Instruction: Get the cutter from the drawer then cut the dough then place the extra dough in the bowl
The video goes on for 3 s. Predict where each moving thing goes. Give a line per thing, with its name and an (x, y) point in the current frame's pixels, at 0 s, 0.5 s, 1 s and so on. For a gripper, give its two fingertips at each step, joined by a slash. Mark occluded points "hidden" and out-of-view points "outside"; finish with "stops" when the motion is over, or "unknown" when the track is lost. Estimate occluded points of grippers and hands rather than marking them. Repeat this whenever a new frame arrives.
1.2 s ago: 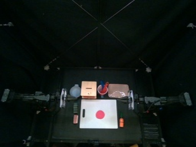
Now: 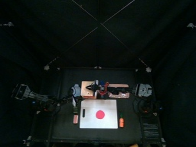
left gripper: (85, 99)/(85, 98) (88, 100)/(87, 99) (88, 100)/(87, 99) (89, 100)/(86, 98) (90, 100)/(86, 98) (91, 98)/(87, 97) (91, 98)/(88, 96)

